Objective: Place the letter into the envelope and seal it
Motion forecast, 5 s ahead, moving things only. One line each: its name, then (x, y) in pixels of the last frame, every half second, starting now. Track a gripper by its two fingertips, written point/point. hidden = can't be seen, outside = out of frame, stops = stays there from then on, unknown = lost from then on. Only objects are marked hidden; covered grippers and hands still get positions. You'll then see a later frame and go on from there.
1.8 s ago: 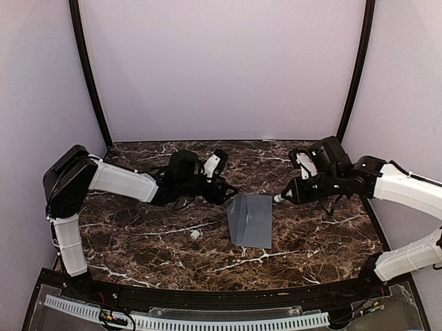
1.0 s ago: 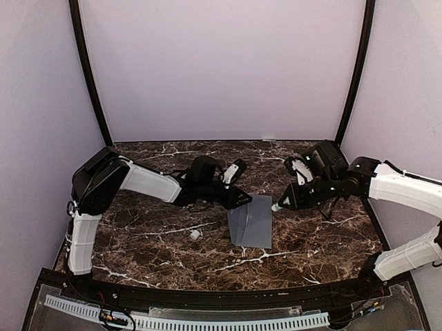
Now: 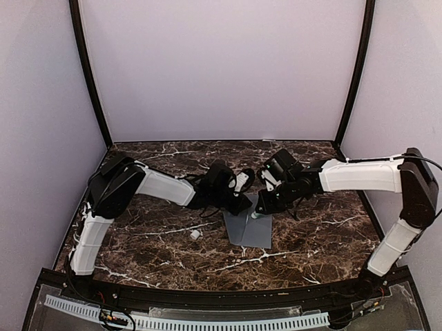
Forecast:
grey envelope: (249, 221) (249, 220) (249, 218) (246, 218) (244, 217) (245, 217) (249, 211) (251, 215) (249, 217) (247, 215) (247, 213)
green and white glue stick: (260, 210) (258, 209) (258, 208) (253, 210) (253, 212) (254, 213) (257, 205) (257, 208) (256, 209) (255, 205) (254, 200)
robot's left gripper: (249, 204)/(251, 205) (250, 204)/(251, 205) (251, 204)/(251, 204) (252, 203)/(252, 204) (249, 202)/(252, 204) (233, 172)/(242, 178) (221, 203)/(227, 212) (236, 217)/(241, 225) (244, 229)/(247, 234) stops
robot's right gripper: (257, 210)/(262, 209) (255, 208)/(260, 208) (255, 205)/(260, 204) (248, 212)/(253, 211) (248, 215)/(253, 214) (250, 218)/(255, 217) (256, 209)/(261, 208) (256, 212)/(261, 211) (254, 216)/(259, 214) (254, 214)/(259, 213) (252, 203)/(257, 202)

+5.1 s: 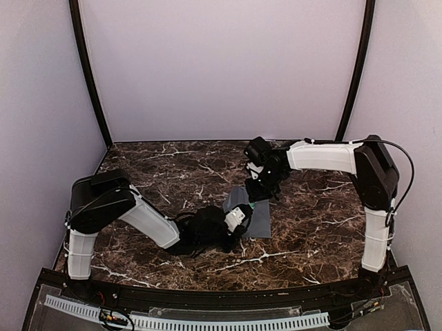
green and white glue stick: (254, 199) (253, 202) (253, 208) (249, 201) (251, 196) (254, 206) (254, 205) (252, 199) (254, 203) (257, 209) (256, 197)
robot's right gripper: (252, 200)/(257, 199) (251, 205)/(256, 204) (251, 215)/(256, 213) (251, 208)/(256, 207) (251, 203)/(255, 202) (253, 216)/(258, 214) (254, 213)/(259, 212) (251, 205)/(255, 204) (252, 216)/(257, 214) (257, 218)/(261, 217) (257, 204)/(262, 202)

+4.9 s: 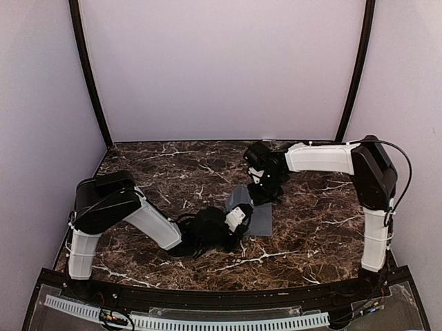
green and white glue stick: (256, 197) (256, 199) (257, 208) (259, 204) (260, 203) (259, 204) (256, 206) (254, 208) (253, 199) (248, 192) (253, 196)
robot's left gripper: (246, 228)/(247, 230) (246, 228)/(247, 229) (246, 228)/(247, 230) (239, 224)/(246, 234) (231, 202)/(243, 226) (235, 203)/(238, 233) (246, 206)/(249, 225) (247, 209)/(248, 217) (247, 203)/(249, 210) (246, 202)/(248, 208) (250, 204)/(251, 210)
robot's right gripper: (257, 204)/(262, 203) (256, 207)/(260, 206) (257, 219)/(262, 218) (257, 206)/(262, 205) (260, 206)/(264, 205) (251, 214)/(254, 213) (248, 216)/(251, 214) (247, 215)/(250, 214) (257, 188)/(269, 184) (267, 186)/(276, 180) (263, 186)/(269, 181)

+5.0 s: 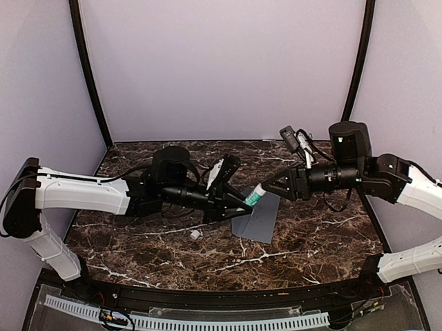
green and white glue stick: (253, 197) (254, 197) (254, 195) (255, 193) (255, 195) (254, 202) (252, 212) (254, 206) (254, 194) (253, 195) (250, 204)
robot's left gripper: (250, 204)/(251, 210) (251, 207)/(252, 212) (251, 202)/(252, 208) (253, 202)/(254, 207) (253, 203)/(254, 208) (252, 214)/(251, 219) (248, 226)/(245, 231) (250, 216)/(250, 221) (250, 202)/(252, 207) (250, 204)/(251, 209) (249, 218)/(247, 222)
robot's right gripper: (262, 186)/(269, 181) (257, 187)/(263, 183) (259, 185)/(266, 180) (256, 188)/(262, 184) (258, 187)/(261, 185) (257, 197)/(258, 194) (257, 209)/(256, 201) (261, 190)/(267, 182) (253, 189)/(262, 187) (254, 191)/(257, 190) (253, 201)/(254, 197)

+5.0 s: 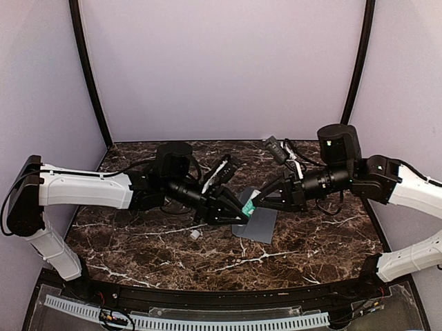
green and white glue stick: (250, 204) (252, 205) (253, 205) (252, 198) (251, 197) (254, 198) (261, 194) stops
robot's left gripper: (249, 217)/(247, 222) (249, 219)/(247, 224) (247, 209)/(248, 215) (246, 204)/(248, 211) (245, 203)/(247, 209) (218, 200)/(232, 218) (187, 222)/(203, 233) (188, 233)/(201, 242) (189, 236)/(198, 242) (192, 234)/(198, 238) (191, 231)/(199, 236)
robot's right gripper: (253, 200)/(254, 197) (252, 202)/(257, 193) (252, 193)/(262, 189) (246, 198)/(254, 196) (246, 197)/(250, 196) (253, 195)/(258, 194) (260, 188)/(265, 187) (261, 190)/(265, 189) stops

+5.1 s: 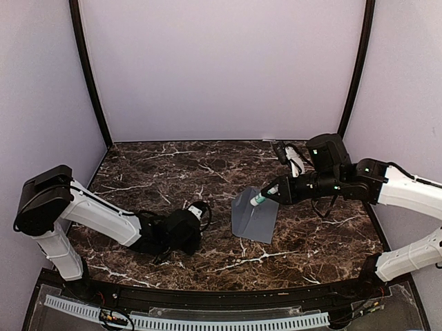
green and white glue stick: (264, 195) (265, 194) (257, 199) (250, 204) (241, 215) (238, 217) (236, 217) (236, 216) stops
small white cap: hidden (202, 230) (209, 230) (216, 230) (217, 228) (217, 228) (218, 228) (219, 227) (220, 225) stops
robot's left gripper: (192, 231)/(198, 235) (199, 230)/(204, 234) (223, 227)/(224, 233) (219, 227)/(219, 235) (219, 226)/(218, 234) (220, 227)/(219, 235) (220, 227)/(219, 235) (221, 226)/(220, 234) (221, 224)/(221, 231) stops
robot's right gripper: (263, 192)/(267, 191) (264, 191)/(268, 190) (258, 191)/(261, 189) (252, 198)/(252, 196) (241, 212)/(241, 210) (239, 213)/(239, 211) (236, 213)/(236, 211) (235, 212)/(236, 210) (235, 210)/(236, 208) (233, 210)/(235, 207) (230, 211)/(232, 208)

